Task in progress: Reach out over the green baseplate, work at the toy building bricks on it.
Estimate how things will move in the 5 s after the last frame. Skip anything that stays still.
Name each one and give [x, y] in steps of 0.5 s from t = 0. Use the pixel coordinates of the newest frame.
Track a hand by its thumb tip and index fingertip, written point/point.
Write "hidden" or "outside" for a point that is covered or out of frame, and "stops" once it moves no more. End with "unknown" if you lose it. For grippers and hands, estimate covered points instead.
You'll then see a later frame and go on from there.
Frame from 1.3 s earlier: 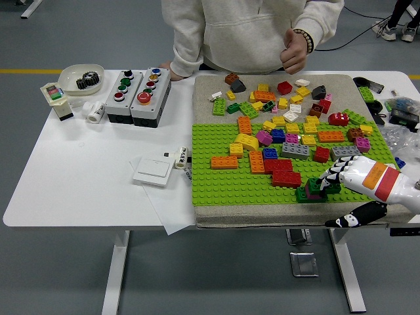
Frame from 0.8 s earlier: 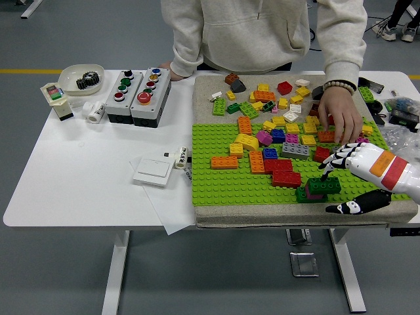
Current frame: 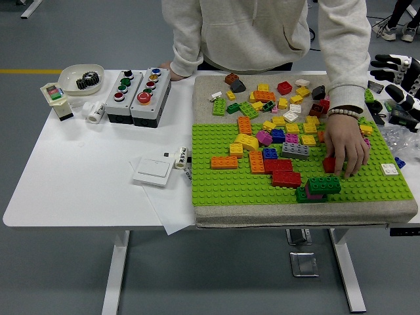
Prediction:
long gray brick: hidden [345, 154] [345, 154] [345, 145] [343, 137] [341, 140] stops
black and white robot hand: [387, 88]/[371, 73] [388, 88]/[373, 73] [384, 91]/[371, 75] [383, 94]/[372, 78] [384, 94]/[374, 79] [385, 94]/[377, 79] [380, 94]/[374, 79] [372, 94]/[366, 79] [362, 94]/[354, 80] [356, 98]/[354, 80] [355, 101]/[354, 80]
human hand on the left: [159, 66]/[164, 77] [159, 66]/[164, 77] [159, 66]/[164, 77] [159, 66]/[164, 77] [159, 65]/[157, 73] outside [18, 50]/[9, 55] outside outside outside outside
human hand on the right: [329, 157]/[337, 175] [297, 143]/[291, 156] [335, 138]/[339, 149] [344, 138]/[350, 150] [343, 125]/[349, 136] [307, 78]/[312, 81] outside outside outside outside outside

